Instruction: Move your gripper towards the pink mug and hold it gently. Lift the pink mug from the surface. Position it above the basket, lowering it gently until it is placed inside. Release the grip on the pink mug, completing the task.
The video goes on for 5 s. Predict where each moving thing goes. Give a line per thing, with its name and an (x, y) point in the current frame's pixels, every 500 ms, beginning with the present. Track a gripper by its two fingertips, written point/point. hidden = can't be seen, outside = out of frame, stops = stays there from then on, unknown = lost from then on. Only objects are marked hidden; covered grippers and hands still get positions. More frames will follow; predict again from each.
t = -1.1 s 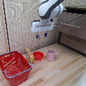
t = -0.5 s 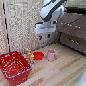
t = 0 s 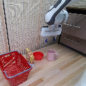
pink mug: (52, 55) (52, 55) (52, 55) (52, 55) (52, 55) (52, 55) (52, 49) (53, 41) (48, 35) (41, 32) (33, 33)
gripper: (54, 41)/(47, 41) (57, 45)/(50, 45) (59, 48)/(52, 49) (59, 50)/(53, 51) (58, 52)/(52, 53) (57, 55)/(54, 55) (56, 51)/(56, 51) (57, 41)/(56, 41) (55, 32)/(54, 32) (46, 28)/(46, 28) (36, 31)/(36, 31)

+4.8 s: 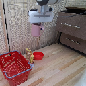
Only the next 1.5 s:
pink mug: (37, 30) (28, 38) (20, 47) (11, 55)
gripper: (40, 29)/(40, 29) (30, 35)/(29, 35) (19, 42)/(19, 42) (14, 54)/(14, 54)

